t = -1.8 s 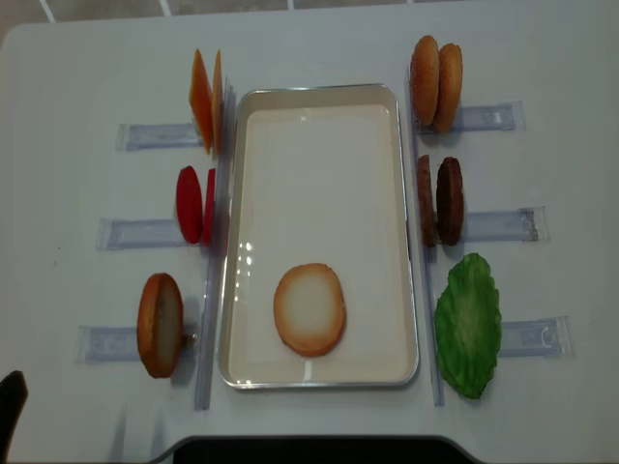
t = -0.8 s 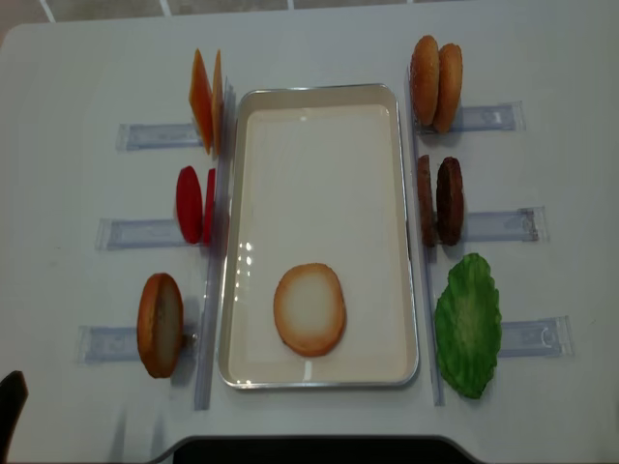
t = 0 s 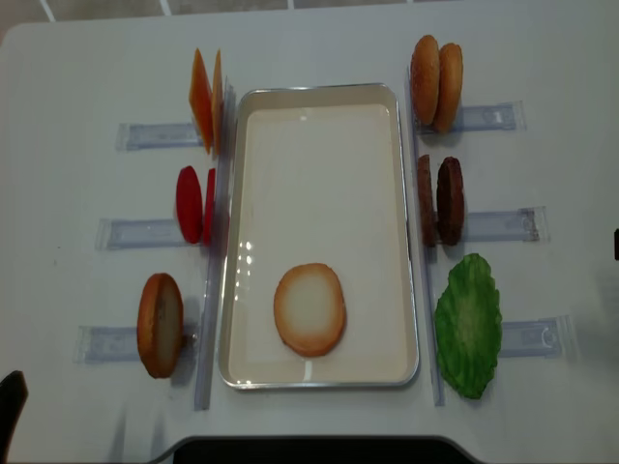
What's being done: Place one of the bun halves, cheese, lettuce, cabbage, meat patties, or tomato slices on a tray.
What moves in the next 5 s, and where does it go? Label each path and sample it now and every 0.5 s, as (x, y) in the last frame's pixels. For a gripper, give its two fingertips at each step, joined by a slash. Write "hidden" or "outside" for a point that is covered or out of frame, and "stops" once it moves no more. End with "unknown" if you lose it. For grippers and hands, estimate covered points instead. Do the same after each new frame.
green lettuce leaf: (472, 321) (472, 321) (472, 321) (472, 321) (472, 321) (472, 321) (472, 321) (472, 322) (472, 323) (470, 310) (477, 307)
right gripper: outside outside (506, 291)/(569, 294) (488, 285)/(549, 290) (474, 278)/(534, 285) (471, 306)/(529, 313) (462, 306)/(519, 315) (474, 311)/(503, 316) (484, 314)/(491, 316) (484, 297)/(492, 299) (494, 291)/(501, 293)

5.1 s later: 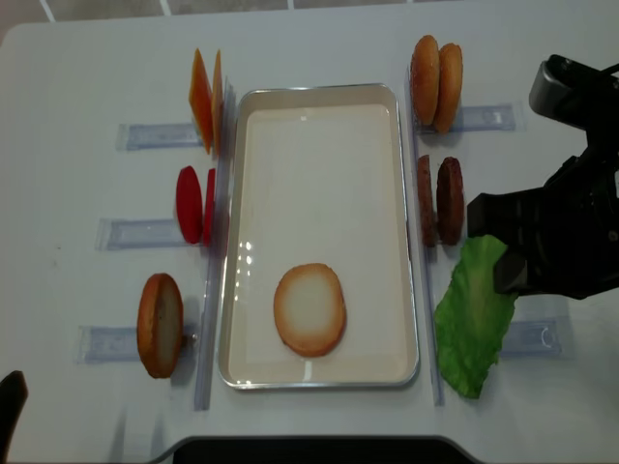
green lettuce leaf: (479, 306) (399, 220) (352, 237) (306, 253) (286, 265) (278, 279) (285, 292) (295, 305) (304, 297) (308, 299) (312, 301)
right gripper: (496, 290)/(504, 292) (422, 217)/(430, 220) (368, 232)/(376, 234) (314, 246)/(321, 248) (292, 256)/(299, 258) (283, 268)/(290, 270) (289, 281)/(296, 283) (308, 295)/(315, 297) (322, 286)/(334, 287) (330, 282)/(358, 281) (338, 278)/(382, 276)

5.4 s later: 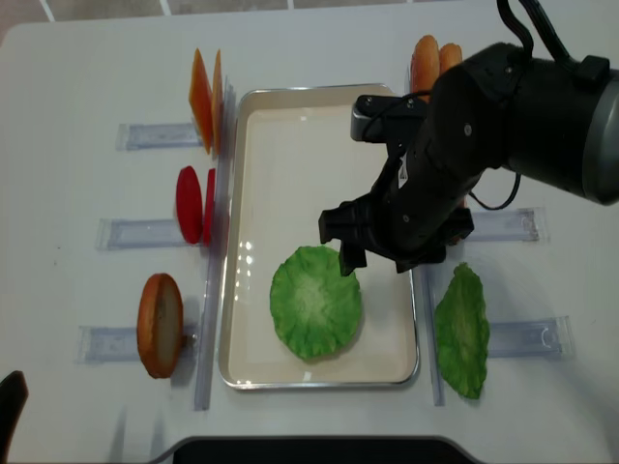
right gripper: (344, 275)/(399, 272) (387, 215)/(448, 210) (486, 141)/(552, 143) outside outside outside outside outside outside outside outside

